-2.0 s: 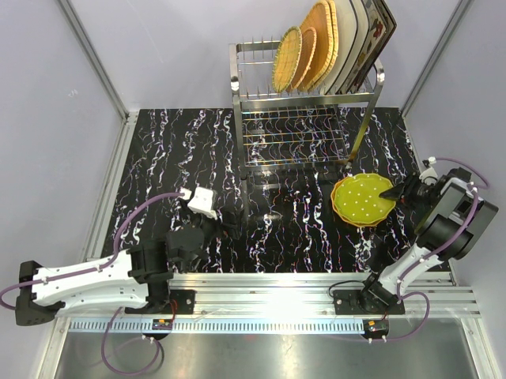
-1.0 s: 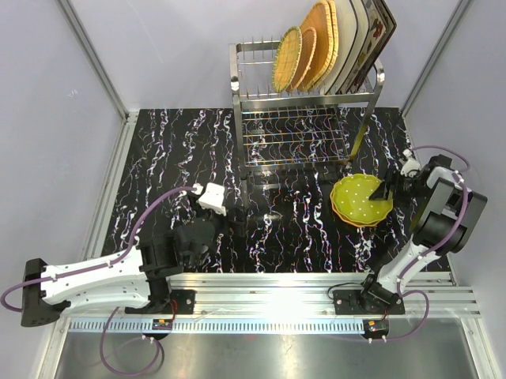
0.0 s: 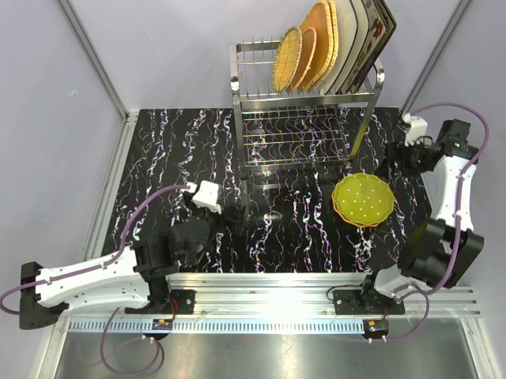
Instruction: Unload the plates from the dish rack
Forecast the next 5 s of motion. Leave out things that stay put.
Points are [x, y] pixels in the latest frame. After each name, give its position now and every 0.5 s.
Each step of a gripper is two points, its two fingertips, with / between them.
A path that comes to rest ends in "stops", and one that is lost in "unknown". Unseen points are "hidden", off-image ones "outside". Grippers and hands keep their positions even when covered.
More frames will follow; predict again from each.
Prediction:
round green-rimmed bamboo plate: [287, 59] [287, 59] [287, 59] [287, 59] [287, 59] [287, 59] [287, 57] [287, 42] [283, 32] [270, 40] [261, 72]
robot's left gripper: [214, 196]/[243, 204] [204, 193]/[234, 198] [199, 196]/[228, 199] [196, 198]/[225, 200] [190, 201]/[219, 201] [187, 203]/[216, 202] [186, 205]/[214, 204] [185, 205]/[214, 204] [187, 205]/[215, 204] [192, 201]/[220, 201] [203, 185]/[227, 188]
robot's right gripper: [375, 173]/[395, 168] [331, 151]/[349, 132] [311, 106]/[329, 92] [269, 76]/[298, 71] [276, 58]/[306, 60] [279, 56]/[302, 59] [289, 58]/[297, 59] [301, 52]/[301, 52] [301, 29]/[301, 29] [295, 25]/[295, 25] [283, 64]/[283, 64]

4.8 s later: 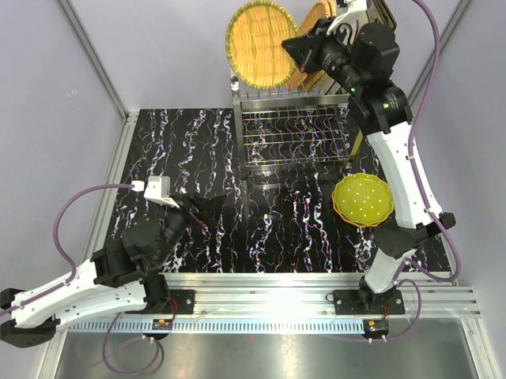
round green-rimmed bamboo plate: [262, 45] [260, 121] [262, 146] [261, 152] [260, 156] [231, 174] [215, 160] [200, 144] [203, 135] [207, 133] [208, 135]
robot's left gripper: [198, 192]/[224, 194] [216, 171]/[235, 174] [235, 165]/[242, 167] [241, 166]/[244, 167] [243, 166]/[243, 166] [219, 184]/[219, 184] [193, 183]/[193, 183] [191, 154]/[191, 154] [194, 141]/[194, 141] [199, 143]/[199, 142] [199, 145]/[201, 142]
robot's right gripper: [285, 43]/[285, 43] [279, 109]/[279, 109] [280, 133]/[280, 133] [279, 138]/[279, 138] [277, 145]/[280, 138] [284, 161]/[294, 146] [294, 180]/[306, 166] [298, 184]/[312, 170] stops

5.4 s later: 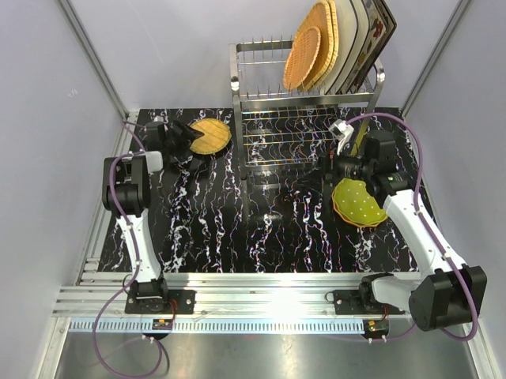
round orange wicker plate: [301, 58] [301, 58] [301, 58] [301, 58] [301, 58] [301, 58] [301, 58] [302, 53] [299, 36] [277, 45] [243, 98]
robot's left gripper: [192, 151]/[202, 135] [179, 171]/[194, 155] [145, 178]/[167, 165] [140, 195]/[164, 183] [142, 200]/[166, 189] [143, 202]/[167, 190] [144, 202]/[167, 190] [144, 202]/[167, 190] [144, 200]/[168, 188] [159, 180]/[178, 172] [183, 158]/[197, 163]
robot's right gripper: [298, 180]/[312, 168] [302, 168]/[317, 154] [307, 139]/[325, 125] [294, 107]/[318, 94] [289, 74]/[317, 73] [295, 61]/[315, 65] [298, 65]/[315, 68] [310, 67]/[310, 67] [311, 45]/[311, 45] [286, 51]/[286, 51] [262, 104]/[262, 104]

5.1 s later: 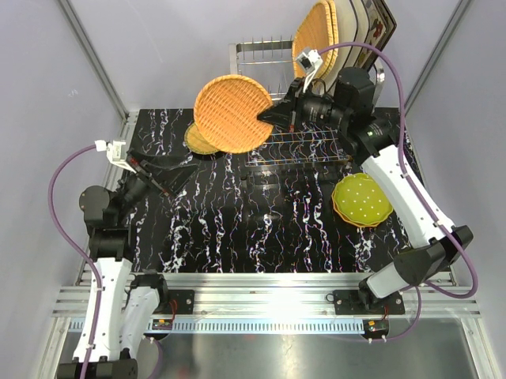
round orange wicker plate: [233, 114] [231, 128] [229, 143] [222, 152] [212, 155] [202, 154] [198, 148] [196, 134] [195, 125] [199, 125] [205, 129]
robot's left gripper: [183, 155]/[197, 163] [196, 154]/[204, 161] [212, 159]/[212, 160] [209, 164]/[209, 164] [199, 170]/[200, 170] [188, 166]/[189, 166] [187, 165]/[187, 165] [185, 142]/[185, 141] [185, 134]/[186, 133] [190, 134]/[190, 134] [195, 137]/[195, 136]
robot's right gripper: [259, 115]/[259, 115] [255, 138]/[255, 138] [253, 148]/[254, 147] [255, 163]/[263, 148] [270, 167]/[282, 155] [279, 172]/[294, 162] [287, 172]/[304, 164] [293, 171]/[312, 164] [296, 173]/[314, 167] stops

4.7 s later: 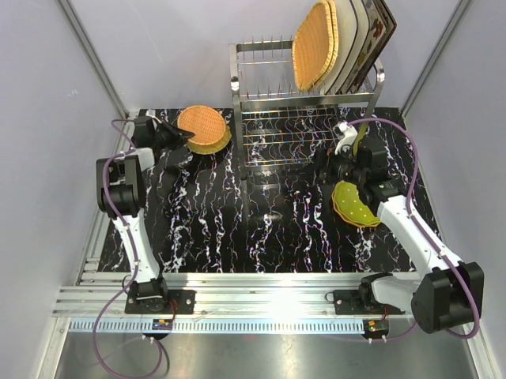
robot's left gripper: [193, 134]/[193, 134] [196, 140]/[197, 137] [192, 146]/[201, 132] [182, 148]/[196, 135] [163, 147]/[183, 135] [150, 173]/[172, 159] [147, 183]/[170, 170] [149, 191]/[171, 178] stops
robot's right gripper: [297, 172]/[316, 166] [298, 172]/[317, 166] [299, 171]/[318, 165] [300, 170]/[320, 163] [305, 160]/[325, 149] [308, 106]/[331, 95] [287, 80]/[317, 79] [296, 69]/[328, 73] [294, 68]/[325, 74] [297, 66]/[326, 73] [297, 60]/[325, 65]

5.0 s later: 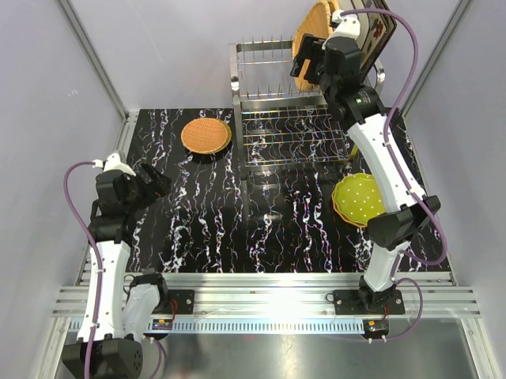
square orange wicker plate: [312, 46] [311, 45] [308, 44] [309, 41] [310, 24] [303, 17] [282, 30] [265, 72] [260, 127] [258, 153] [255, 161]
robot's left gripper: [146, 193]/[169, 179] [146, 193]/[170, 180] [146, 194]/[169, 180] [145, 192]/[168, 179] [144, 191]/[168, 178] [154, 178]/[176, 169] [172, 164]/[189, 163] [182, 163]/[196, 166] [190, 167]/[202, 175] [207, 174]/[216, 182] [221, 172]/[228, 173]
robot's right gripper: [297, 60]/[325, 65] [302, 61]/[320, 63] [314, 62]/[318, 62] [315, 58]/[318, 59] [319, 39]/[322, 39] [317, 24]/[320, 25] [298, 41]/[300, 40] [285, 81]/[286, 80] [282, 138]/[283, 137] [277, 159]/[278, 159] [271, 169]/[271, 169]

